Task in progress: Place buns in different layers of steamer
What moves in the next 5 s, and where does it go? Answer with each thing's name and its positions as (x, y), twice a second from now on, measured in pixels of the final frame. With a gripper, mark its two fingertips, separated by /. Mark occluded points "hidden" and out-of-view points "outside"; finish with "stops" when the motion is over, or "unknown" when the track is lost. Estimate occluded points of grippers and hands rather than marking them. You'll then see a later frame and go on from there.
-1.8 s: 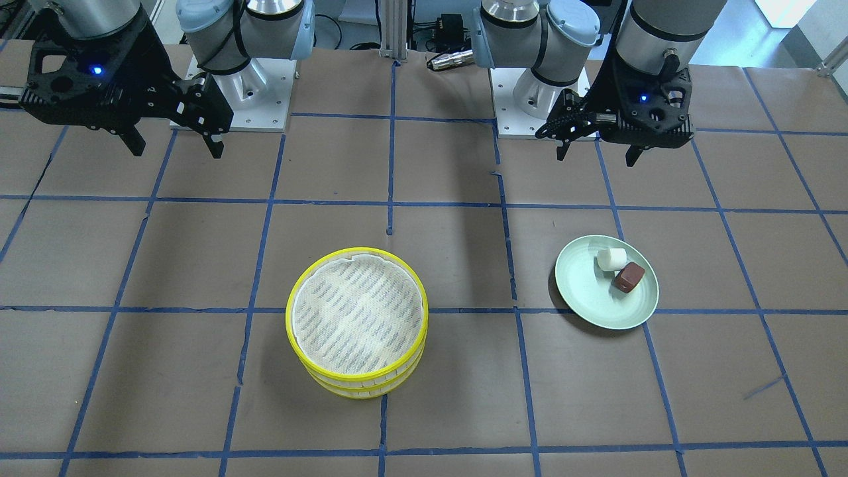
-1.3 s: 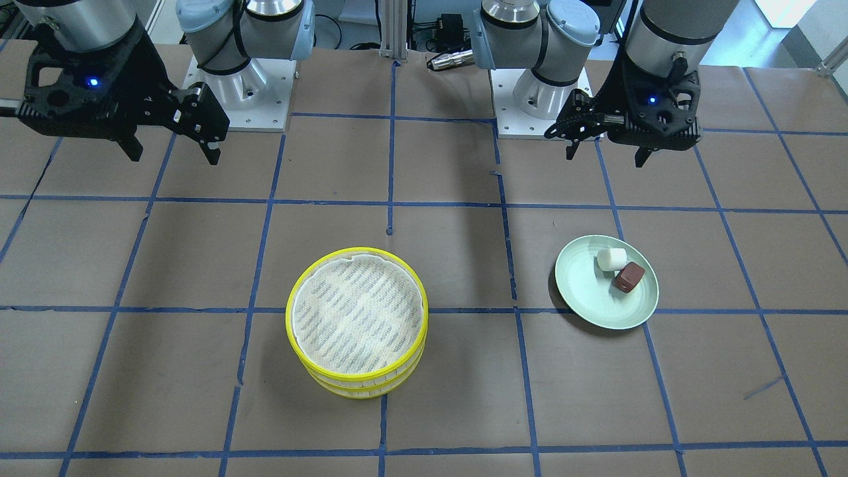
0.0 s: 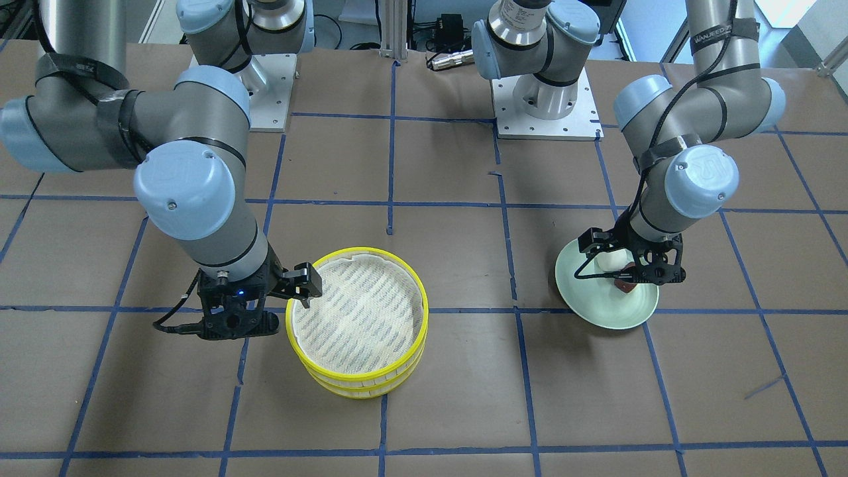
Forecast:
yellow-rimmed steamer layer: (358, 317) (358, 317) (353, 316) (340, 312) (320, 309) (242, 309) (165, 309) (150, 313) (181, 320) (211, 327) (253, 325)
white bun: (611, 260) (611, 260) (608, 262) (598, 268) (581, 275) (492, 293) (402, 311) (367, 323) (371, 332) (375, 340) hidden
robot's left gripper: (635, 252)/(588, 253) (625, 248)/(583, 252) (610, 251)/(599, 252) (609, 252)/(606, 252) (587, 261)/(584, 261) (519, 270)/(515, 271) (392, 294)/(389, 294) (365, 310)/(357, 310) (389, 306)/(344, 306) (513, 302)/(461, 300) (641, 273)/(592, 270)
robot's right gripper: (302, 302)/(244, 307) (314, 304)/(258, 307) (310, 311)/(267, 311) (290, 313)/(285, 313) (250, 306)/(245, 306) (123, 301)/(117, 302) (62, 316)/(56, 317) (49, 315)/(43, 316) (43, 318)/(37, 319) (119, 327)/(112, 327) (230, 315)/(225, 315)

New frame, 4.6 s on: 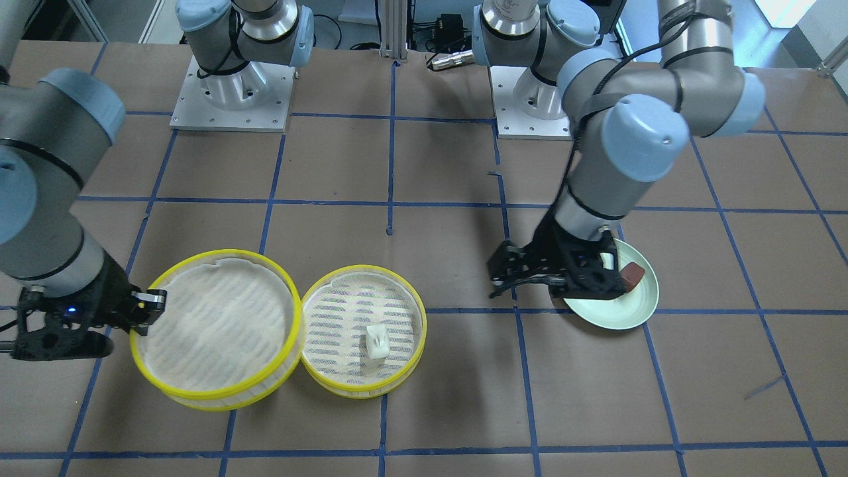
yellow-rimmed steamer layer: (217, 329) (263, 323) (309, 318) (355, 313) stops
brown bun: (629, 277) (629, 277) (629, 277) (629, 277) (628, 280) (627, 283) (608, 284) (556, 281) (488, 278) (433, 291) (378, 304)
robot's left gripper: (548, 295)/(496, 293) (648, 271)/(600, 268) (650, 278)/(605, 276) (642, 273)/(602, 272) (631, 272)/(617, 272) (635, 278)/(628, 278) (617, 281)/(609, 281) (560, 278)/(555, 278) (479, 269)/(474, 269) (387, 284)/(382, 285) (377, 285)/(342, 291)
robot's right gripper: (142, 327)/(136, 327) (251, 311)/(245, 311) (286, 303)/(281, 302) (288, 304)/(283, 303) (289, 304)/(284, 303) (289, 304)/(284, 303) (290, 306)/(286, 306) (294, 306)/(282, 304) (278, 302)/(236, 299) (206, 210)/(155, 209) (226, 166)/(174, 167)

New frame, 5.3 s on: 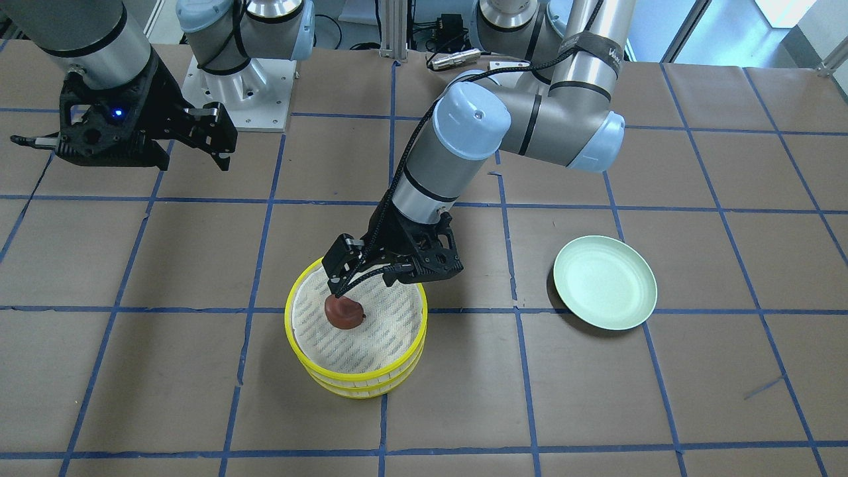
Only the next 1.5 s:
robot's left gripper: (384, 284)/(334, 290) (461, 287)/(404, 281) (581, 215)/(520, 207) (613, 176)/(549, 172)

